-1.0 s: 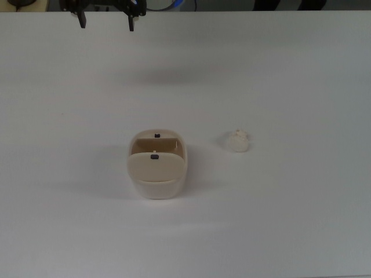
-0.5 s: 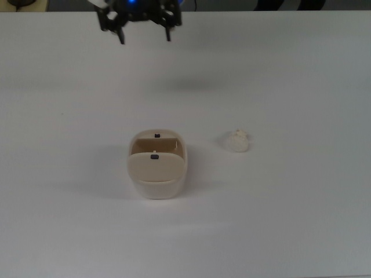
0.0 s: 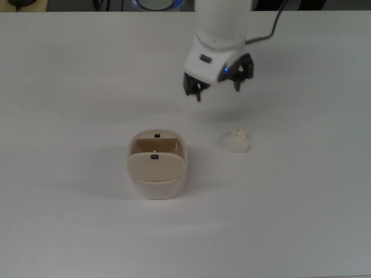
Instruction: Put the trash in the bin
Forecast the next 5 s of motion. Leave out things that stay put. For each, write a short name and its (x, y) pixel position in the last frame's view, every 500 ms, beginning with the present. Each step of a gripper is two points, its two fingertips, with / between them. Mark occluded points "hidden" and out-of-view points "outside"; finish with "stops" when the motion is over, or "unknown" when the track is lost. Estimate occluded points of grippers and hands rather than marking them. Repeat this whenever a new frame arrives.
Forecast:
crumpled white paper ball: (239, 141) (239, 141) (240, 142) (229, 142) (171, 141) (162, 155) (163, 159) stops
gripper: (200, 98)/(236, 89) (229, 133)/(261, 125) (230, 141)/(248, 138) (226, 142)/(241, 141) (164, 142)/(181, 144) (129, 142)/(161, 148) (109, 105)/(151, 112) (89, 33)/(134, 38) (93, 23)/(137, 27) (106, 30)/(150, 33) (98, 29)/(142, 32)

